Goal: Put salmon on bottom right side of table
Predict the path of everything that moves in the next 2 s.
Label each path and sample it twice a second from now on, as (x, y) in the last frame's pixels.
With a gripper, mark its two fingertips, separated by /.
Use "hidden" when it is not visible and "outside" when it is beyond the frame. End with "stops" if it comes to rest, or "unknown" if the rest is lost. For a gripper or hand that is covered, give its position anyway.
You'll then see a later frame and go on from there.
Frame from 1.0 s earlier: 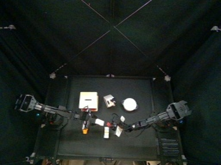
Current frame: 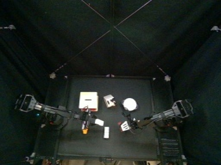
red salmon piece: (120, 124) (127, 130) (132, 135) stops
right gripper: (120, 126)/(122, 123) (127, 131)/(127, 129) (133, 135)/(131, 133) stops

